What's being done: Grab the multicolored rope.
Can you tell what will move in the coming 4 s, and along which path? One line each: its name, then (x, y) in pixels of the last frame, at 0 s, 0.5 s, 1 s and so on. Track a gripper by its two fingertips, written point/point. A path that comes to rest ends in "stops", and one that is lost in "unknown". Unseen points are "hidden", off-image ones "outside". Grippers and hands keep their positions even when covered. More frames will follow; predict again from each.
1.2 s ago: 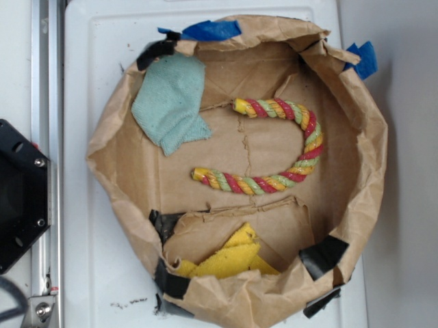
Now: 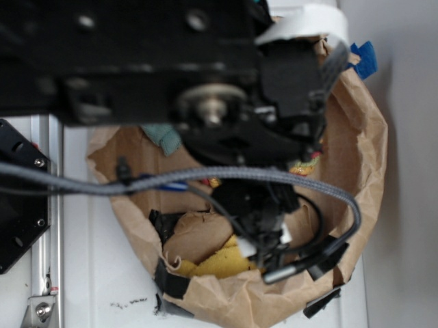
multicolored rope: (268, 148) (268, 148) (268, 148) (268, 148) (267, 146) (266, 145) (265, 143) (256, 136) (251, 133)
robot's right gripper: (230, 145)/(260, 225) (252, 148)/(284, 220) (249, 149)/(278, 217) (262, 151)/(286, 211) (276, 143)/(298, 200) (265, 150)/(287, 204) (267, 163)/(282, 201) (266, 169)/(275, 193) (253, 161)/(262, 188)

